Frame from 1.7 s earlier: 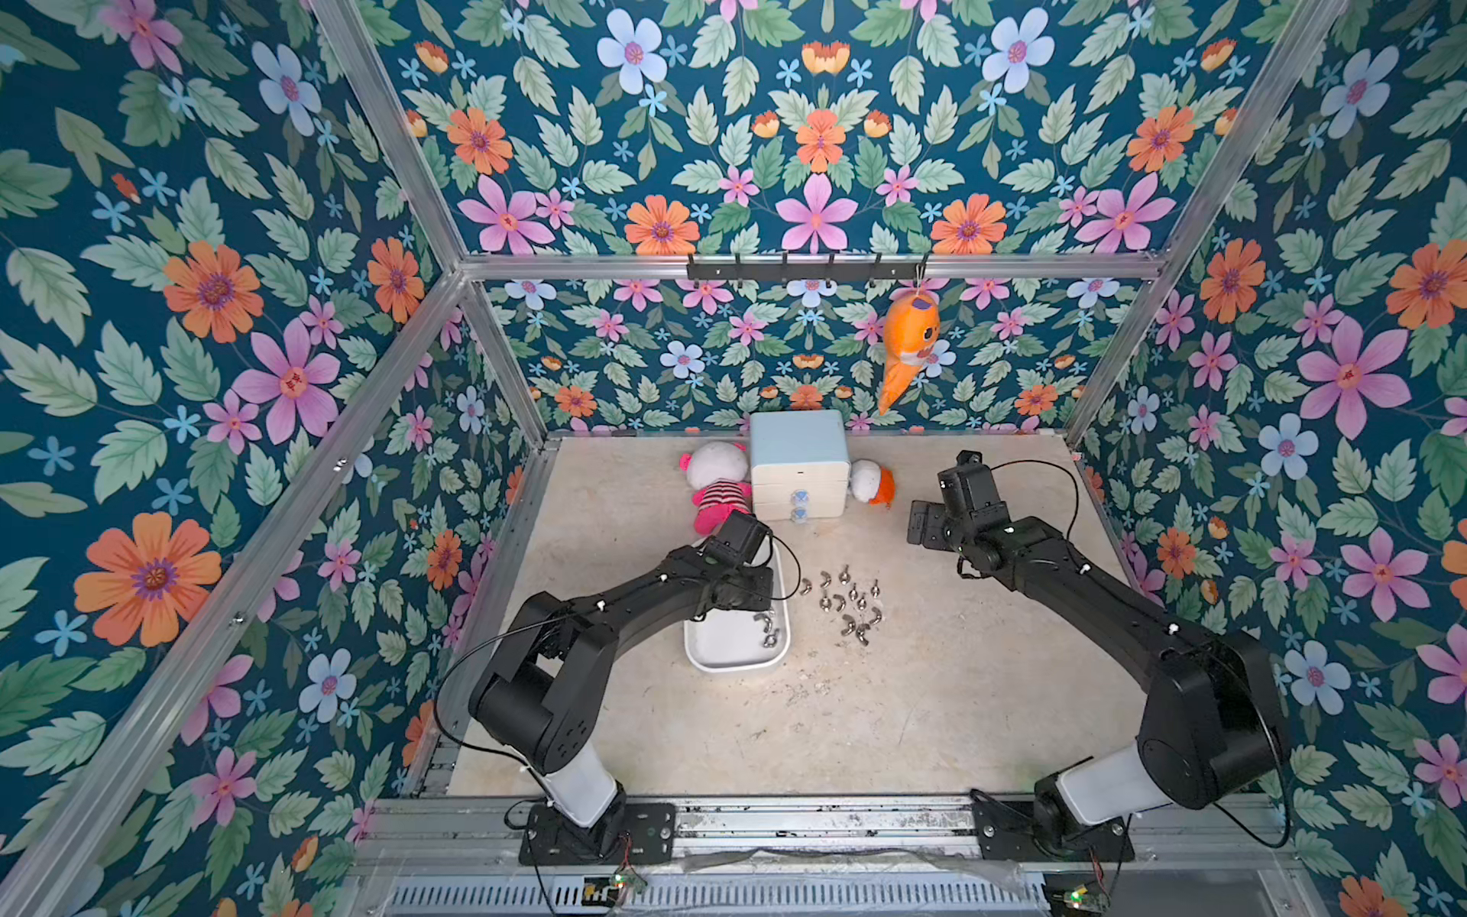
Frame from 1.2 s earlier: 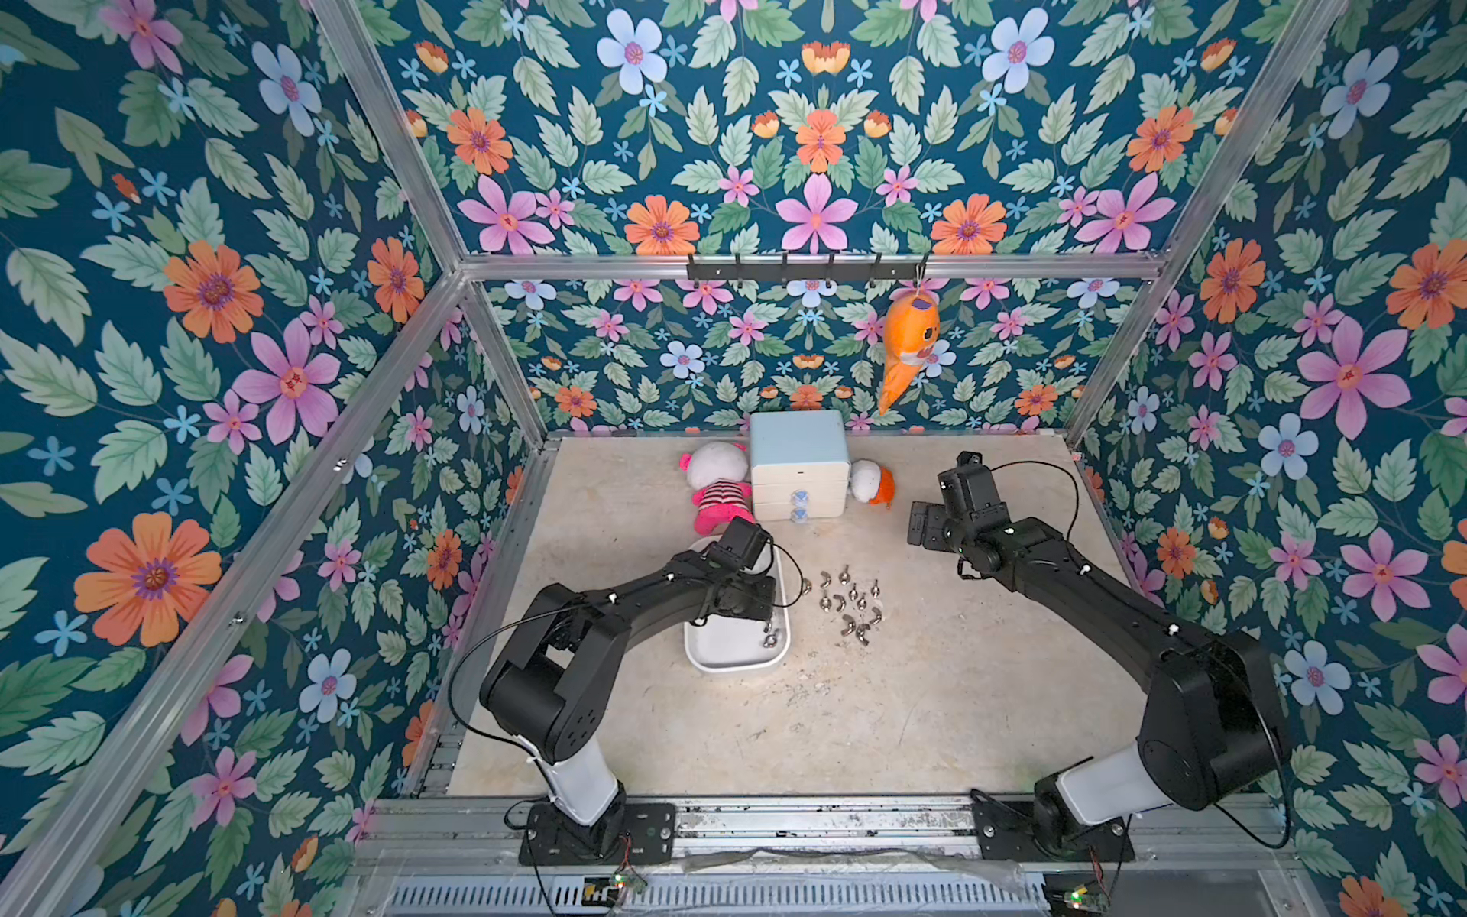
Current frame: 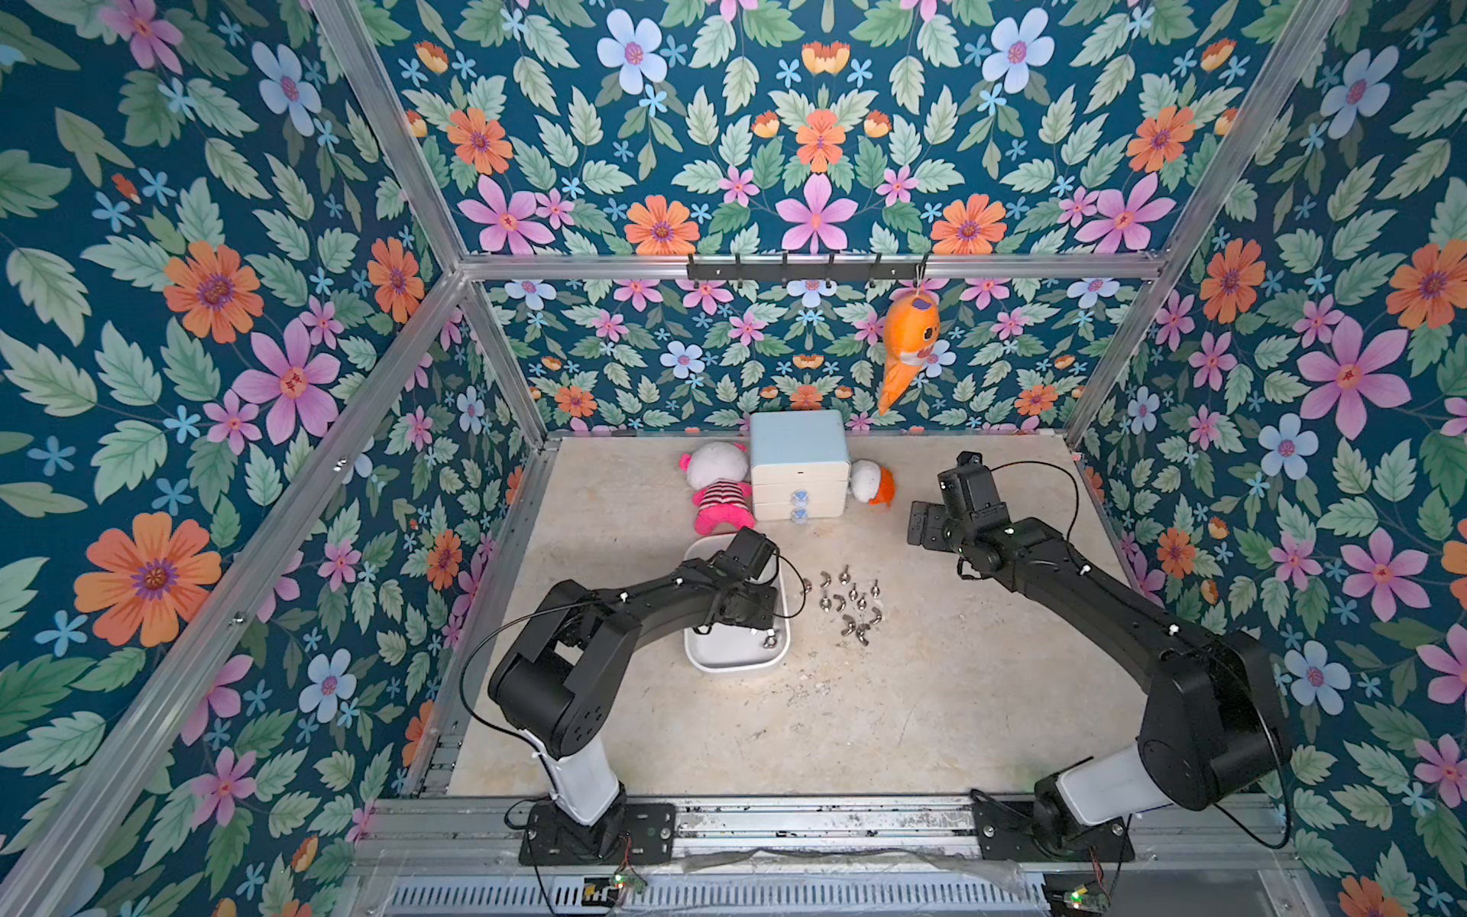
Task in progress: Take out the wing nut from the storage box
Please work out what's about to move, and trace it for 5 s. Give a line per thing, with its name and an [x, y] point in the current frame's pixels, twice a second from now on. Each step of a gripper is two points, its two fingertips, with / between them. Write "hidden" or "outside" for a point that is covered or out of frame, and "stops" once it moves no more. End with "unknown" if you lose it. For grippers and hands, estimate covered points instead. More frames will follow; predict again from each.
left gripper: [759, 617]/[766, 626] [760, 620]/[766, 628] [760, 624]/[766, 629] [760, 624]/[765, 628] [761, 609]/[765, 613] [776, 584]/[781, 589] [822, 586]/[827, 591] [835, 604]/[840, 609] [827, 609]/[832, 614] stops

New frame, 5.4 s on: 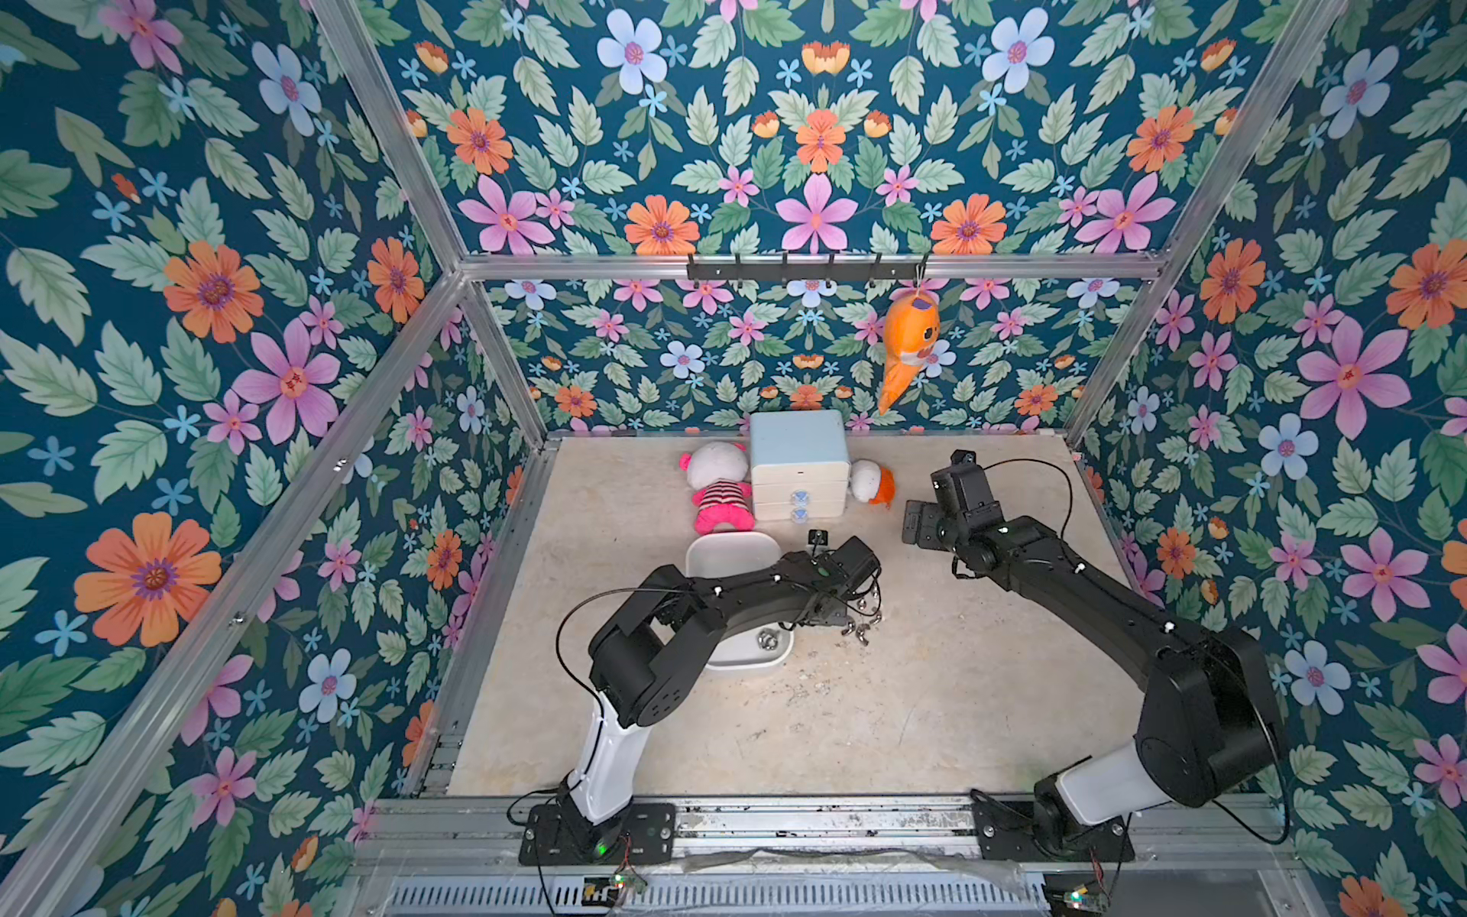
white storage box: [738, 601] [736, 602] [736, 603] [736, 603] [736, 603] [732, 599] [722, 589] [709, 573] stops
metal wing nut: [768, 637] [768, 637] [768, 637] [768, 637] [768, 637] [765, 632] [756, 615] [746, 586] [740, 569] stops
metal wing nut: [768, 642] [768, 642] [768, 642] [768, 642] [768, 642] [765, 636] [758, 620] [751, 589] [745, 571] stops
left gripper: [814, 605]/[821, 617] [819, 595]/[826, 607] [783, 586]/[791, 596] [730, 582]/[740, 590] [699, 587]/[713, 594] [693, 597]/[703, 601] [687, 592]/[692, 597] [675, 589]/[680, 593] [671, 611]/[675, 616] [683, 612]/[689, 620] [683, 606]/[692, 617]

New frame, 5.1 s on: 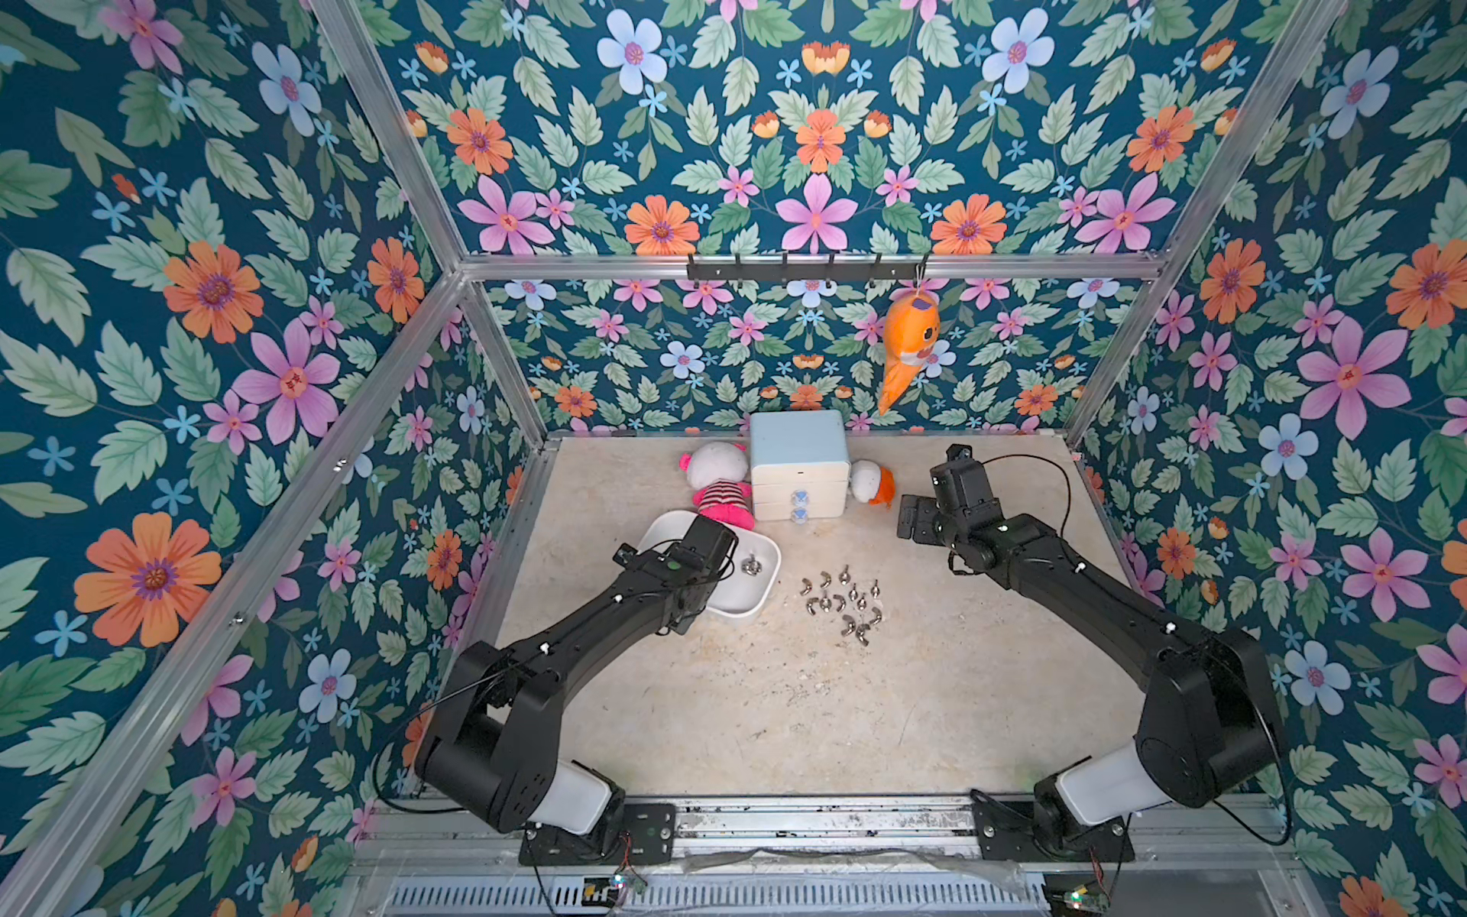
left gripper: [683, 605]/[692, 617] [706, 543]/[718, 552] [660, 520]/[660, 536] [653, 527]/[653, 546] [646, 548]/[646, 559] [645, 570]/[645, 577] [649, 583]/[650, 592] [666, 567]/[669, 580] [721, 547]/[726, 560] [755, 555]/[762, 566] [758, 564]/[765, 575]
right gripper: [901, 516]/[899, 536] [899, 509]/[896, 530] [889, 504]/[887, 525] [883, 504]/[880, 525] stops

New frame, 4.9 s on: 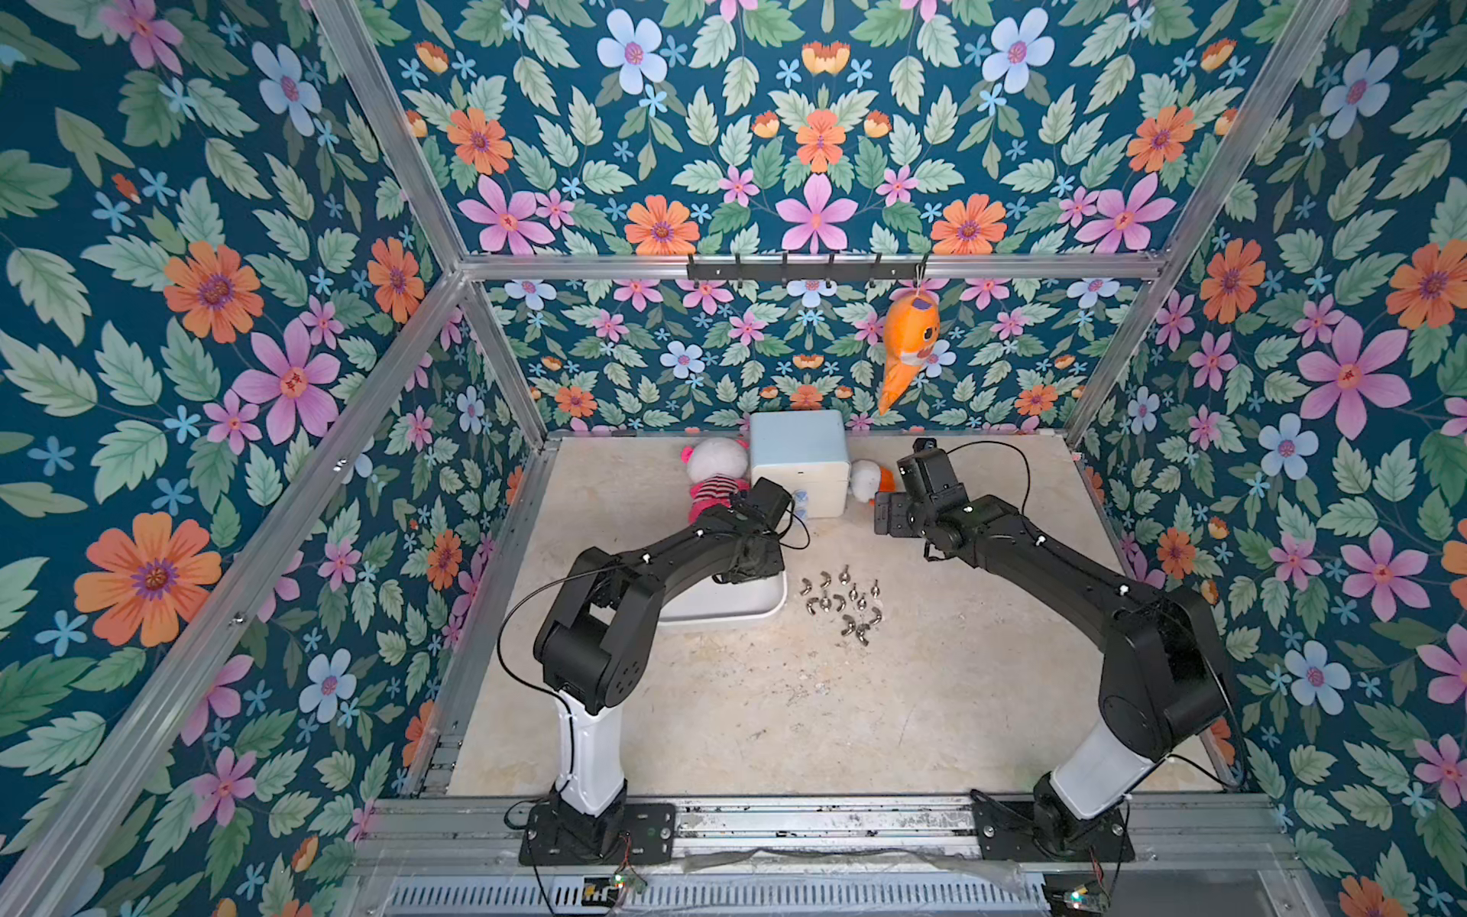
left gripper: [759, 564]/[766, 575] [757, 566]/[764, 575] [758, 568]/[763, 574] [763, 564]/[768, 569] [807, 577]/[811, 581] [840, 616]/[845, 621] [842, 641]/[847, 645] [839, 637]/[848, 645] [836, 609]/[844, 618] [800, 579]/[807, 588] [768, 565]/[775, 575]

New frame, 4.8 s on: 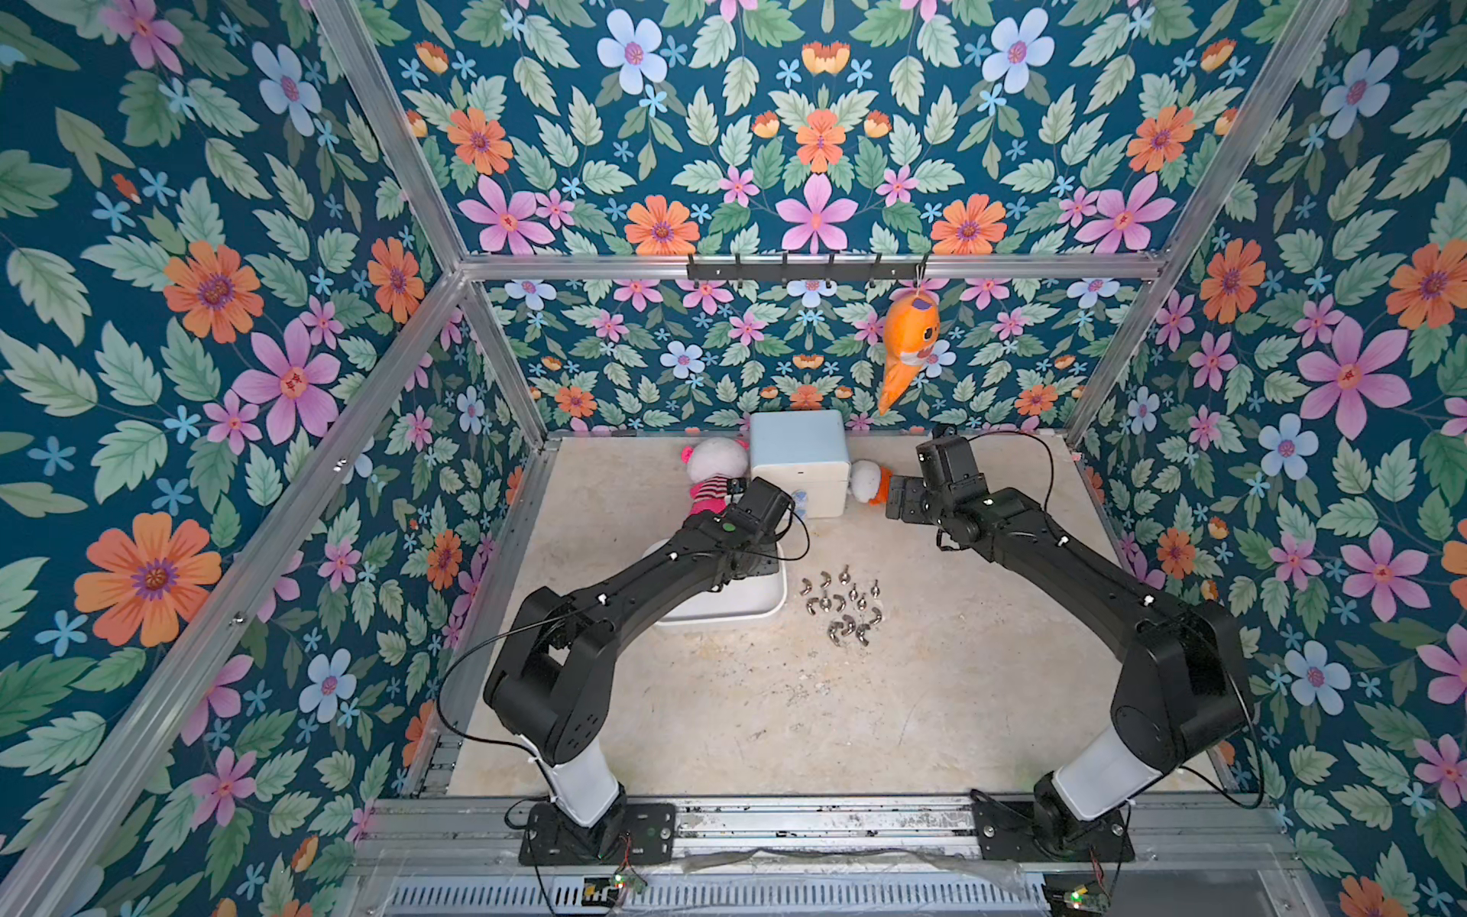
left gripper: [768, 564]/[775, 573] [769, 567]/[776, 577] [770, 569]/[777, 580] [770, 569]/[775, 575] [770, 571]/[775, 575] [782, 559]/[786, 564] [828, 585]/[832, 589] [841, 628]/[846, 633] [828, 641]/[833, 646] [831, 628]/[837, 635] [828, 603]/[834, 612]

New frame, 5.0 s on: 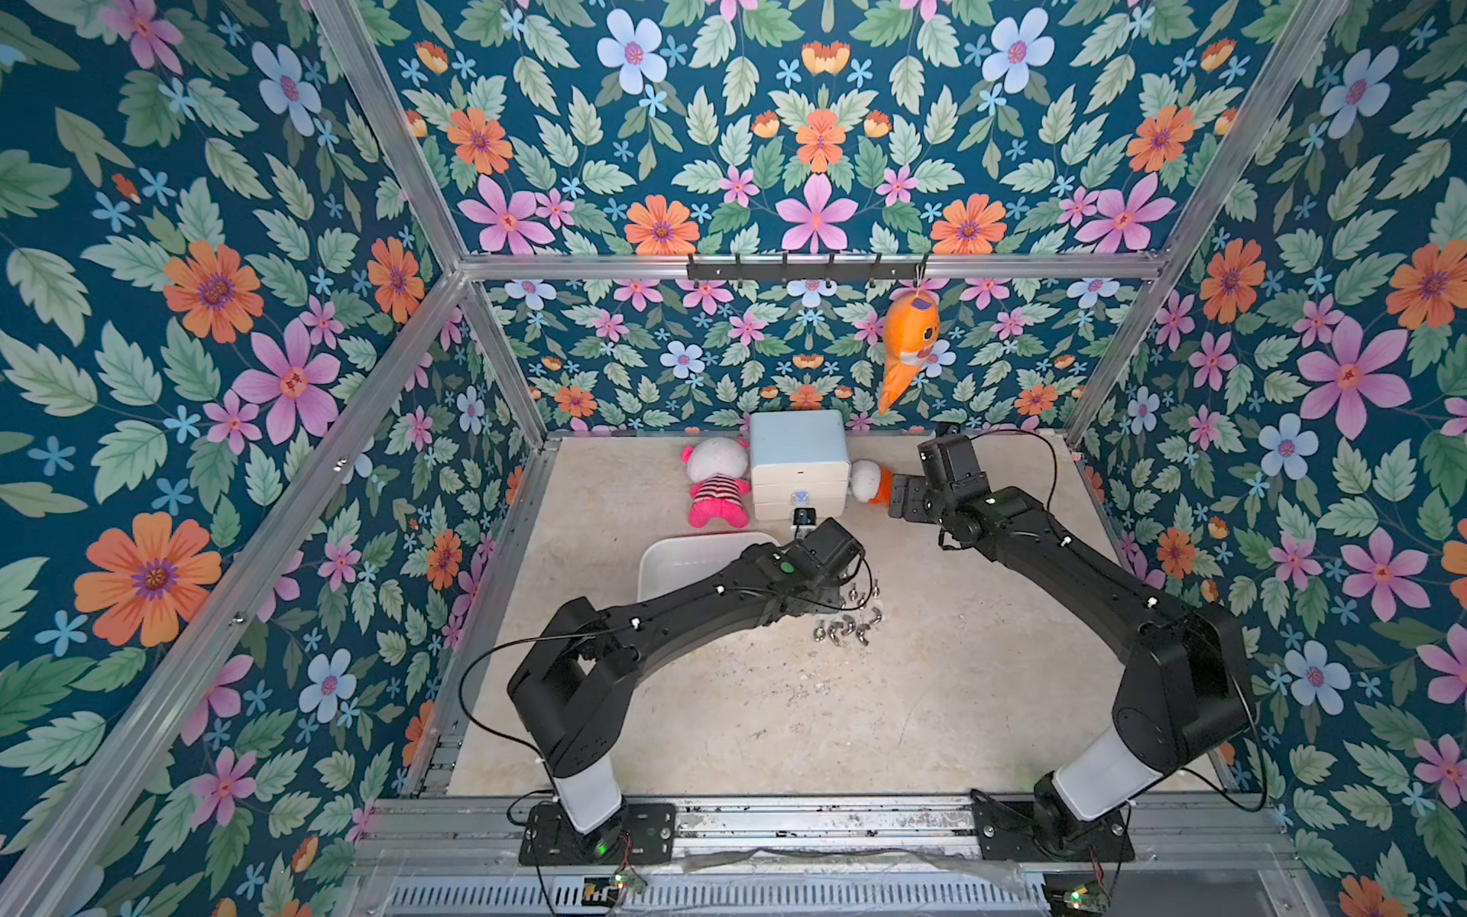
left gripper: [828, 603]/[834, 612] [773, 575]/[779, 585] [751, 568]/[759, 575] [728, 560]/[739, 561] [709, 556]/[721, 551] [700, 562]/[708, 559] [689, 573]/[695, 575] [682, 583]/[687, 587] [688, 586]/[692, 590] [694, 585]/[700, 591] [691, 555]/[701, 562]

